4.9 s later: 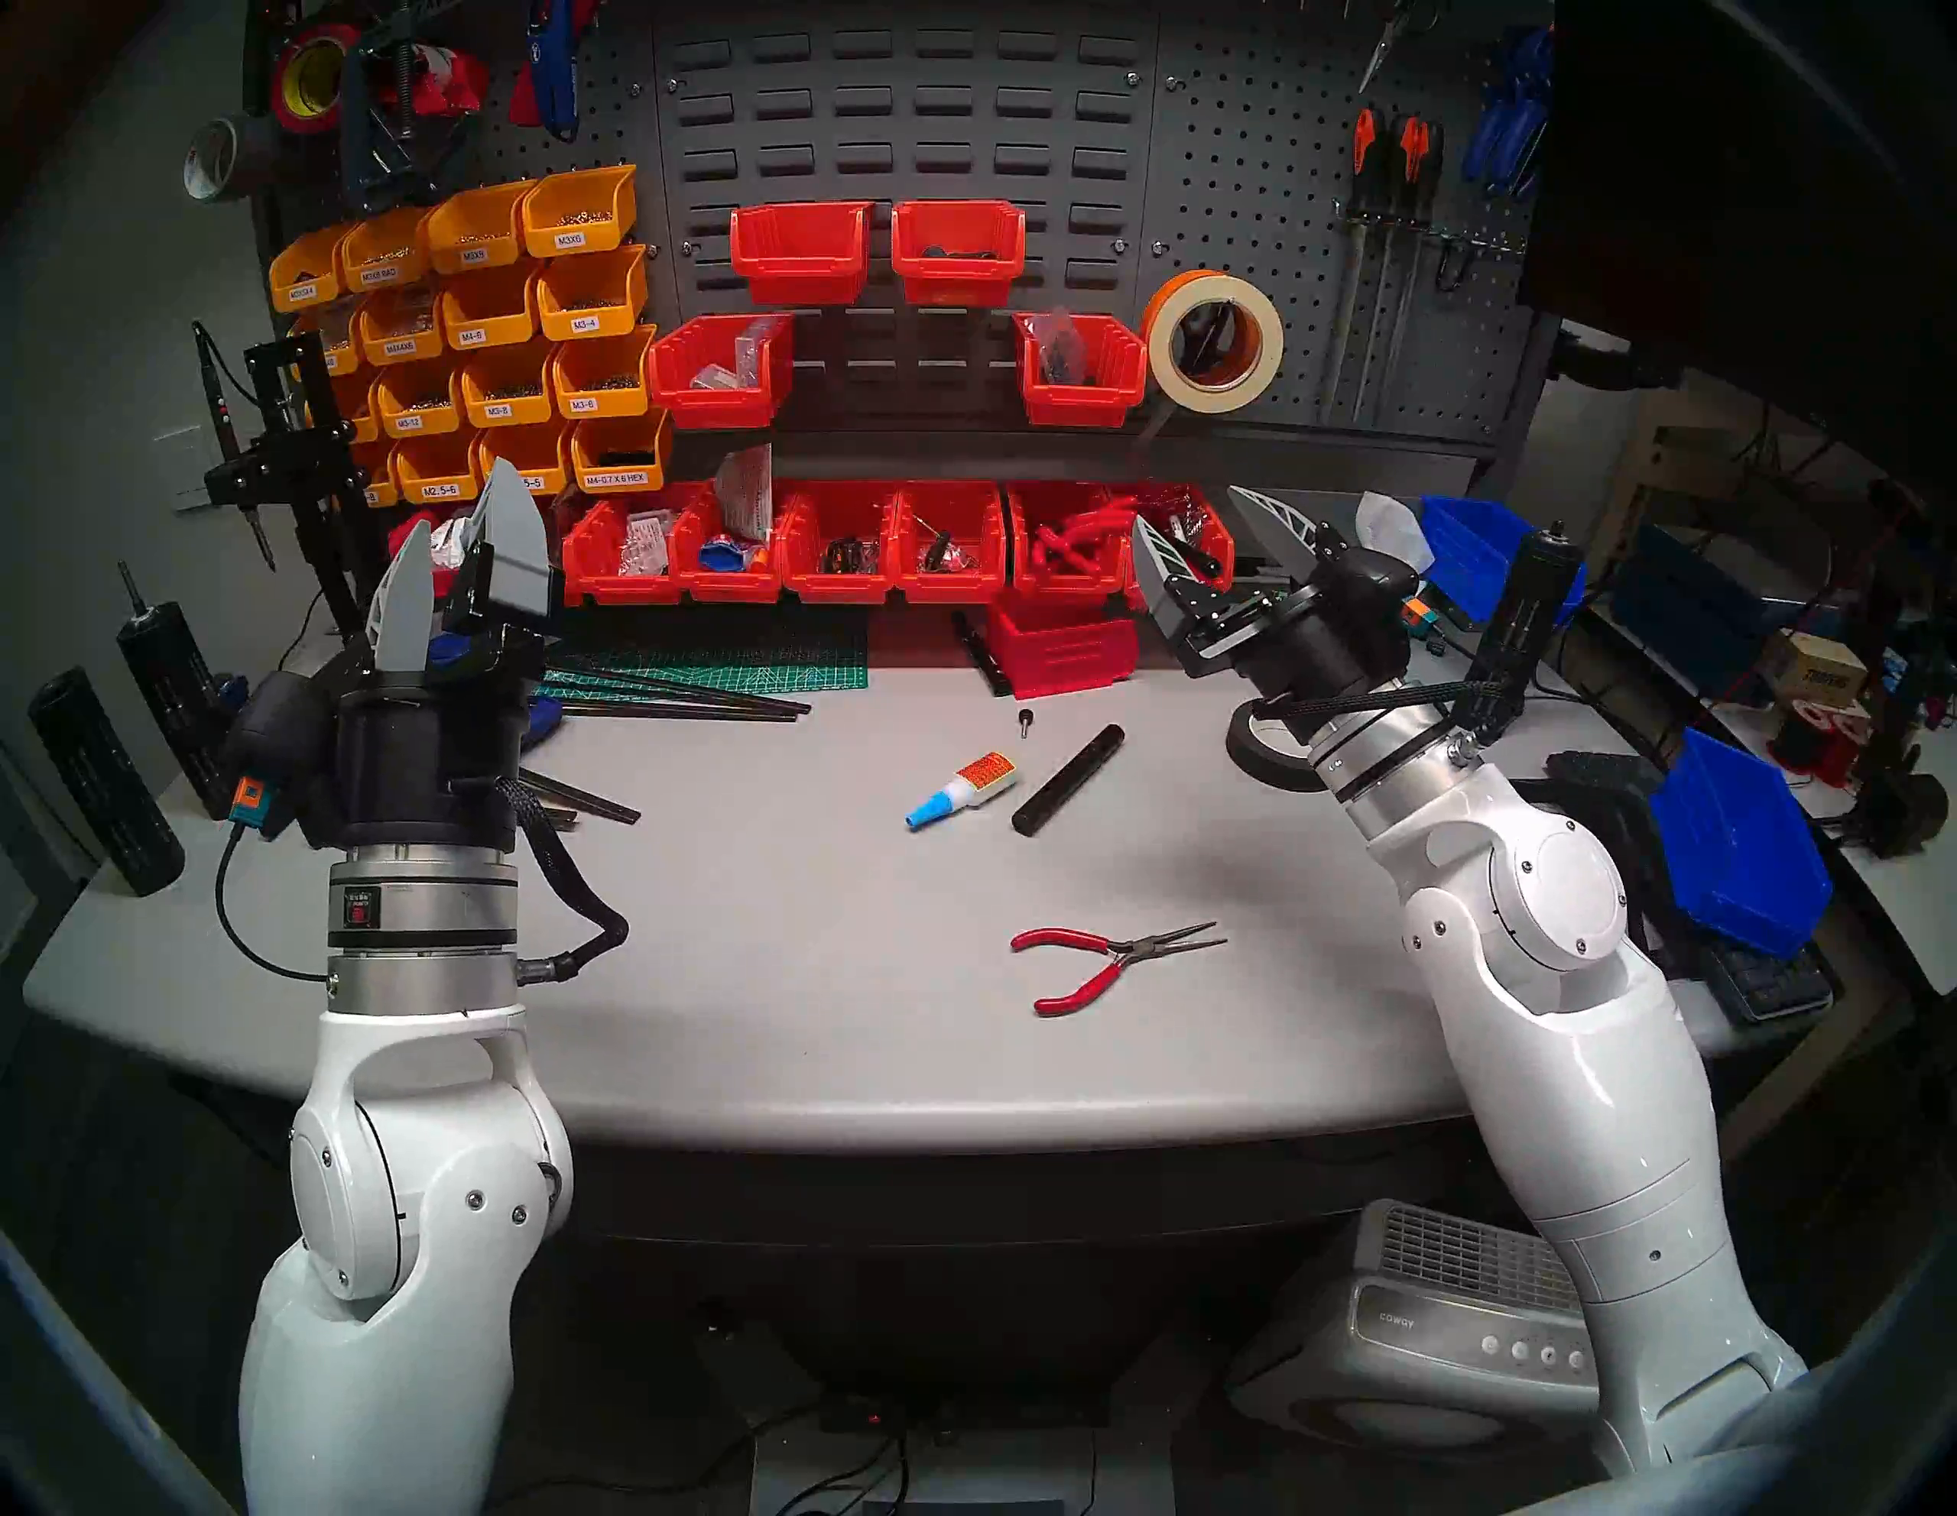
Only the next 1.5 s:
robot's right gripper: (1263, 536)/(1177, 568) (1311, 564)/(1214, 590) (1336, 599)/(1231, 617) (1343, 612)/(1235, 628)

